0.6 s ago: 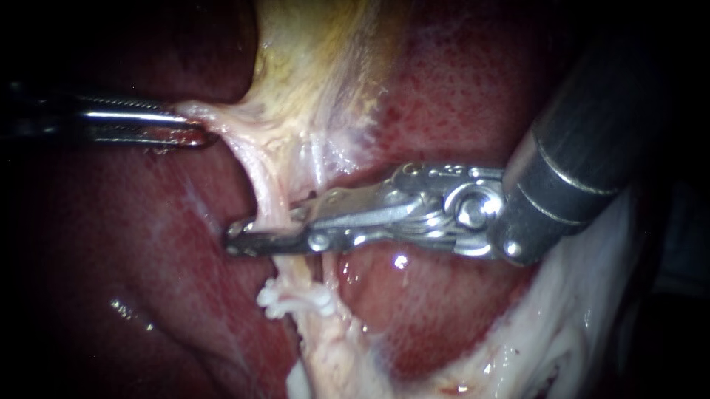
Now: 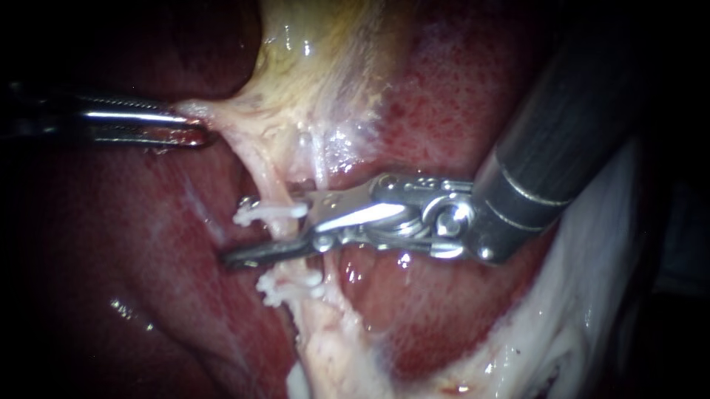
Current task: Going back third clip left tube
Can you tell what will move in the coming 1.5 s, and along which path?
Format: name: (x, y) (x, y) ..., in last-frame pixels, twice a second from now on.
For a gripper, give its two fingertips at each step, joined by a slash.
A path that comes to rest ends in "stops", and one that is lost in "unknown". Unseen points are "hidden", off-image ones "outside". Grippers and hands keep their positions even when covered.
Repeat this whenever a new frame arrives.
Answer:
right gripper: (242, 203)/(223, 262) (267, 196)/(257, 250) (290, 192)/(282, 253) (358, 194)/(354, 263)

